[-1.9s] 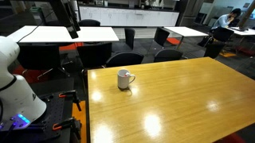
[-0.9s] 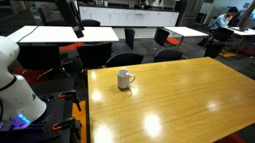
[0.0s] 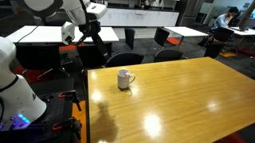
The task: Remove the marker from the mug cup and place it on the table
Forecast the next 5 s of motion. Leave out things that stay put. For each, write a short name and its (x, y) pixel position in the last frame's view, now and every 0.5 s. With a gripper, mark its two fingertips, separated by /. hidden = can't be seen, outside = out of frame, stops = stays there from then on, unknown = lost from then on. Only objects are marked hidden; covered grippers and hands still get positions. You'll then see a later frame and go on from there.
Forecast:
gripper: (108, 58)/(103, 50) (111, 62)/(105, 54) (115, 63)/(110, 57) (117, 67)/(113, 60) (118, 69)/(114, 62) (118, 68)/(114, 62) (117, 66)/(114, 61) (117, 67)/(114, 62) (118, 70)/(116, 66) (121, 69)/(119, 66) (123, 69)/(121, 65)

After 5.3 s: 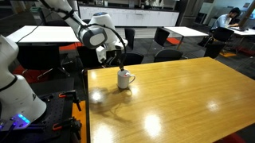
red and white marker: (125, 79) (125, 79) (125, 79) (125, 79) (125, 79) (125, 79) (125, 79) (125, 76) (127, 69) (129, 59) (133, 64)
gripper: (123, 70)/(121, 67) (123, 73)/(121, 69) (124, 74)/(122, 71) (125, 76)/(124, 73) (126, 77)/(124, 74) (126, 78)/(125, 75) (126, 77)/(125, 76) (127, 75)/(126, 73) (129, 65)/(128, 64) (130, 54)/(129, 53) (133, 50)/(132, 50)

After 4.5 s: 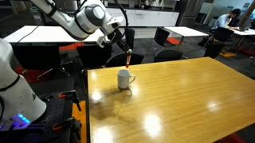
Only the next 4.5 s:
red and white marker: (129, 58) (133, 63) (136, 69) (137, 77) (132, 89) (129, 95) (131, 101) (132, 106) (133, 109) (133, 109)
gripper: (130, 55)/(129, 54) (133, 50)/(132, 50) (138, 57)/(137, 56) (139, 73)/(139, 72) (134, 87)/(134, 85) (132, 92)/(132, 90) (134, 95)/(134, 93) (136, 99)/(136, 92) (137, 91)/(136, 80) (134, 82)/(134, 72)

